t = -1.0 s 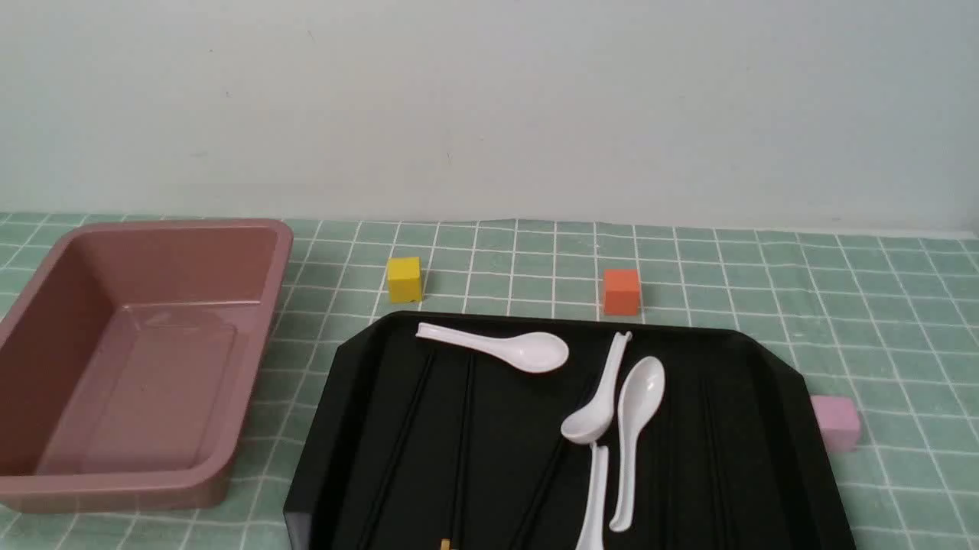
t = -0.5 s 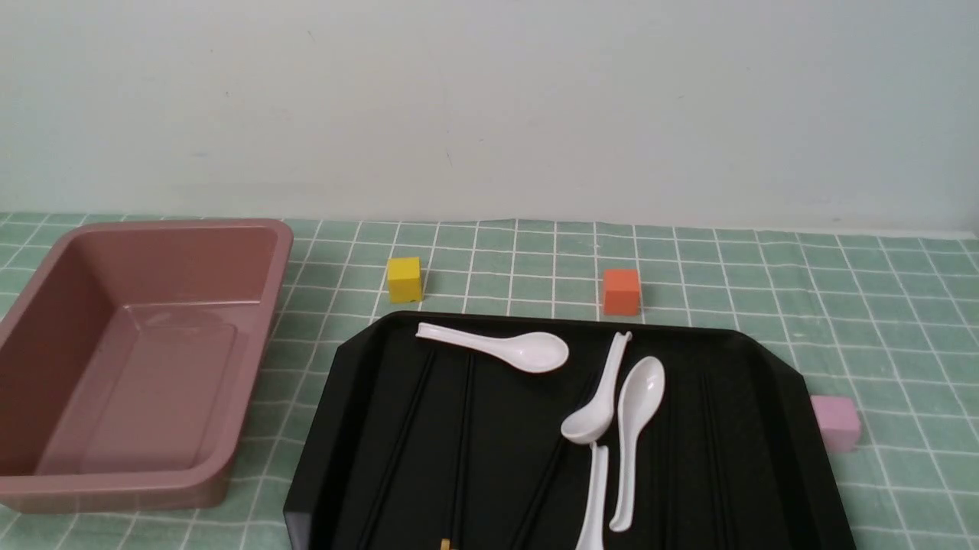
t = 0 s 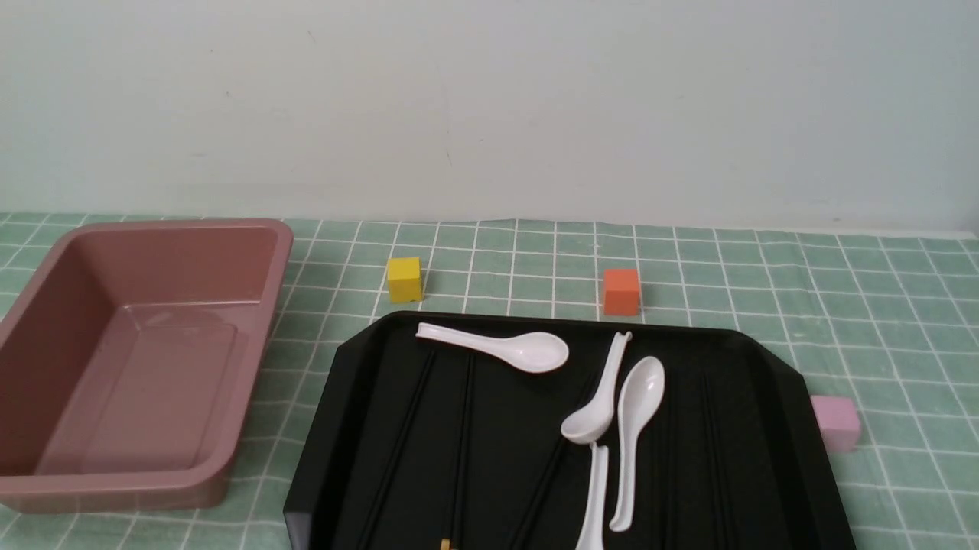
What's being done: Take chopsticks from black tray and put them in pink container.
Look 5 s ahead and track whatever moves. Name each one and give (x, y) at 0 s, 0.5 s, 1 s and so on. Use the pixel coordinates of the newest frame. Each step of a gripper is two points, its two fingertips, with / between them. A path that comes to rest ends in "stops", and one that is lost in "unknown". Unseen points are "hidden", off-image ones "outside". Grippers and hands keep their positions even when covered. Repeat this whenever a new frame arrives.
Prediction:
pair of black chopsticks: (395, 457) (395, 457) (395, 457) (395, 457) (395, 457) (395, 457) (395, 457) (395, 457) (340, 406) (205, 280) (121, 310)
robot's left gripper: outside outside outside (57, 518)/(30, 491) (237, 520)/(237, 520) outside (357, 510)/(388, 517) (366, 506)/(396, 512) (378, 506)/(390, 507) (267, 301)/(281, 299) (86, 325)/(99, 323)

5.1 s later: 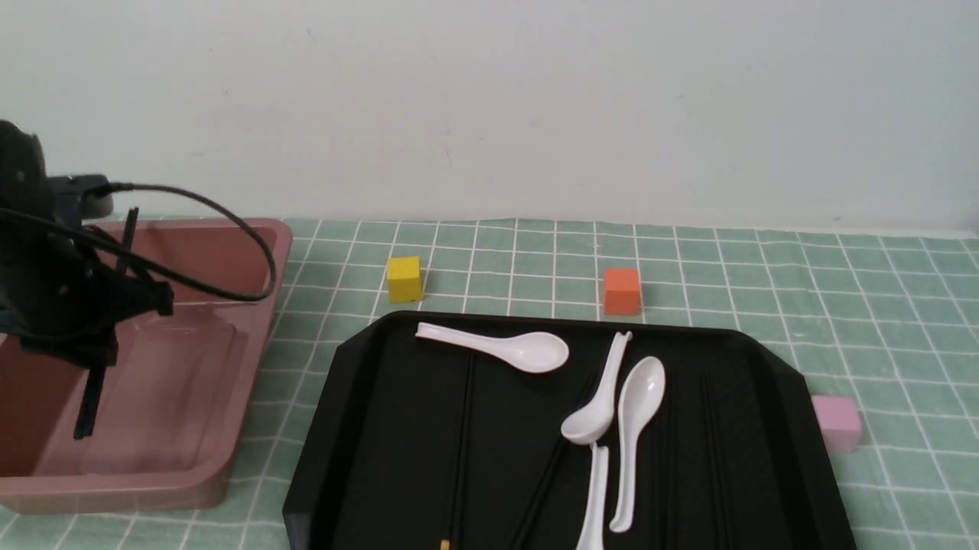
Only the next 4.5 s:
pair of black chopsticks: (107, 324) (121, 390) stops
robot's left gripper: (94, 351)/(110, 350) (79, 369)/(104, 365) (146, 300)/(146, 300) outside outside outside outside outside stops

